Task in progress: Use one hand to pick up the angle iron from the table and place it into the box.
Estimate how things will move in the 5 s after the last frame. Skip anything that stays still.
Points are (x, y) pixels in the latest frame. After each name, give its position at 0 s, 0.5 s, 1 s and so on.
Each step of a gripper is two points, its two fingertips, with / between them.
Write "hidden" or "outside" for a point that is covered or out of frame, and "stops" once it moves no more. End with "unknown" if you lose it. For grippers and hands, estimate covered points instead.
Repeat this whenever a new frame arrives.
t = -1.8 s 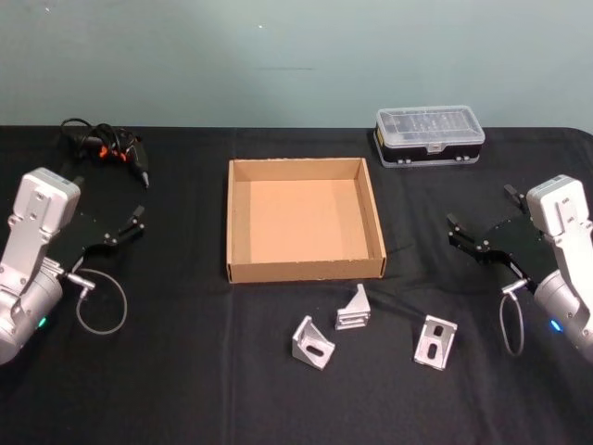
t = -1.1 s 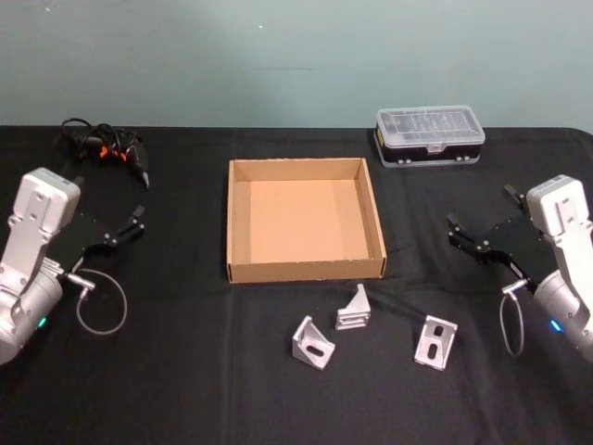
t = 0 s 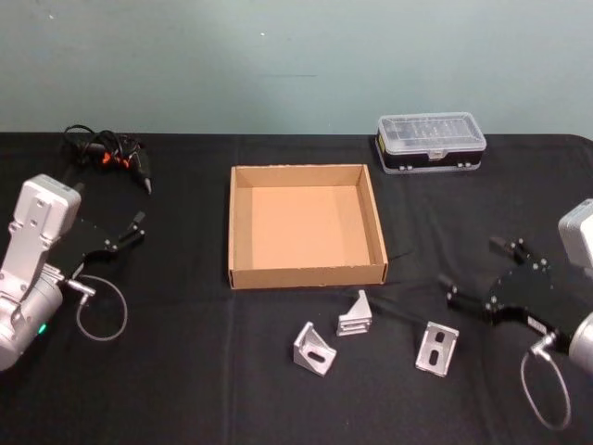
silver angle bracket: (435, 344) (435, 344) (435, 344) (435, 344) (435, 344) (430, 338) (404, 282) (376, 223) (354, 201) (342, 202) (339, 206)
robot's right gripper: (445, 276)/(493, 239) (439, 346)/(472, 296) (424, 348)/(456, 301) (427, 346)/(454, 304) (434, 334)/(447, 315) (442, 327)/(445, 322) (422, 253)/(425, 248) (387, 208)/(391, 204) (364, 192)/(367, 188) (349, 191)/(352, 188) (347, 191)/(350, 188)

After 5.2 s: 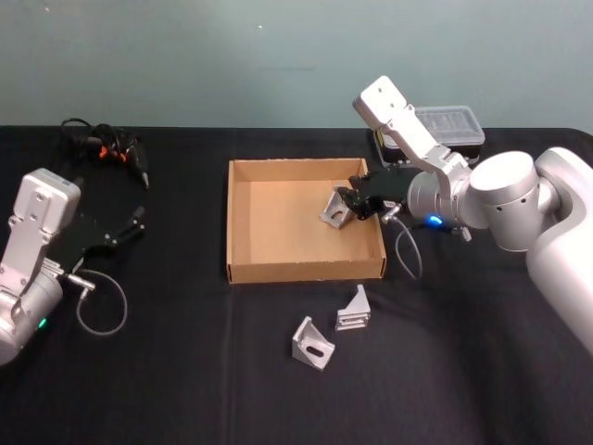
robot's right gripper: (344, 193)/(351, 186) (335, 201)/(358, 178) (334, 209)/(369, 176) (346, 234)/(382, 197) (372, 298)/(410, 254) (361, 336)/(401, 294) (345, 331)/(390, 295) (332, 326)/(379, 296) (331, 321)/(380, 296) (325, 319)/(374, 295) (327, 318)/(375, 295)

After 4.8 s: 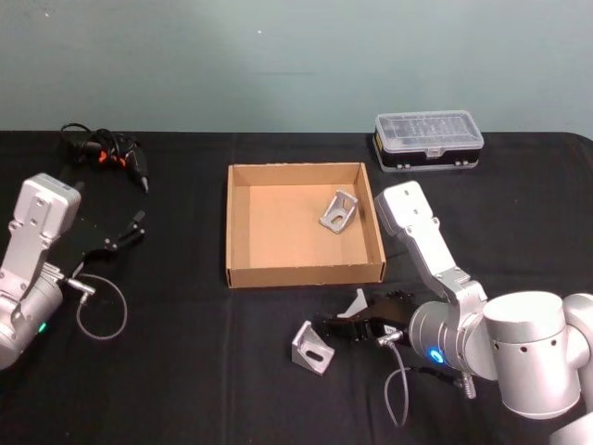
silver angle bracket: (354, 311) (355, 307) (356, 303) (355, 290) (356, 248) (340, 222) (314, 217) (300, 229) (301, 227) (294, 230) (292, 231)
robot's right gripper: (327, 318)/(376, 295) (331, 315)/(369, 297) (335, 313)/(364, 300) (330, 306)/(358, 291) (334, 261)/(362, 244) (317, 228)/(343, 212) (295, 225)/(319, 209) (293, 228)/(316, 213) (295, 227)/(319, 212) (292, 229)/(321, 211) (286, 233)/(327, 207)

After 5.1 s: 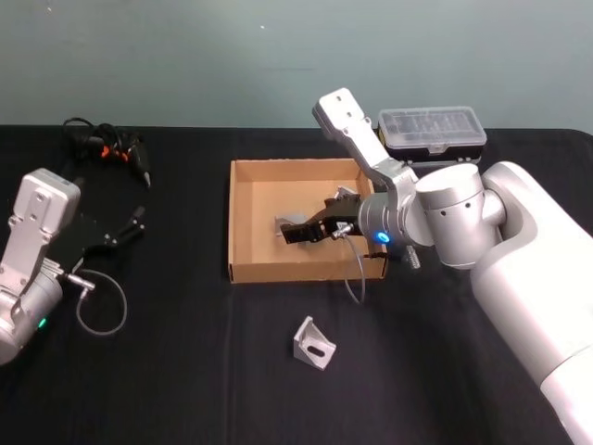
silver angle bracket: (312, 345) (312, 345) (312, 345) (312, 345) (312, 345) (312, 345) (312, 345) (312, 345) (312, 345) (315, 336) (321, 306)
robot's right gripper: (286, 232)/(327, 206) (291, 229)/(333, 201) (310, 282)/(349, 242) (315, 342)/(348, 292) (301, 359)/(332, 307) (290, 364)/(321, 314) (279, 361)/(310, 312) (279, 359)/(308, 314) (286, 348)/(301, 324) (287, 346)/(301, 324) (294, 304)/(310, 284)

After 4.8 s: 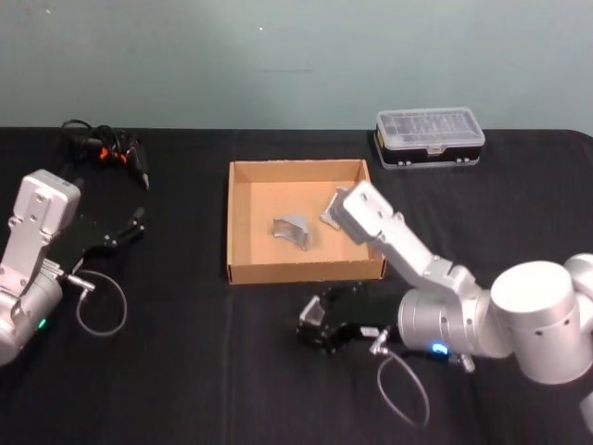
silver angle bracket: (320, 321) (324, 283) (328, 246) (329, 223) (326, 224) (325, 226) (326, 229) stops
robot's right gripper: (293, 326)/(309, 305) (301, 259)/(318, 243) (309, 219)/(327, 206) (306, 219)/(323, 207) (304, 220)/(322, 208) (305, 220)/(322, 208) (304, 221)/(323, 208) (297, 226)/(331, 203) (295, 227)/(333, 202) (295, 222)/(333, 197) (299, 221)/(337, 194)

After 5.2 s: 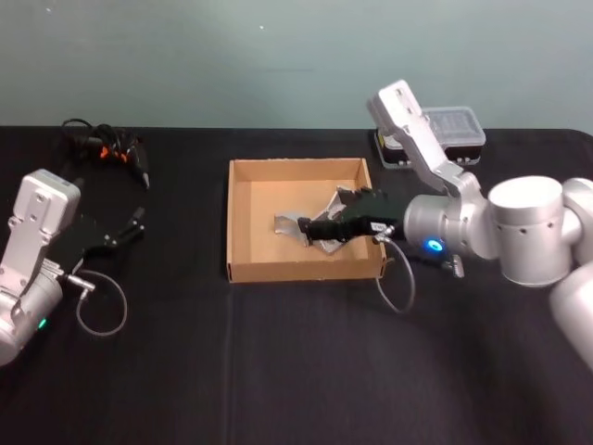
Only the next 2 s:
robot's right gripper: (303, 225)/(342, 197) (327, 254)/(367, 219) (355, 261)/(401, 228) stops

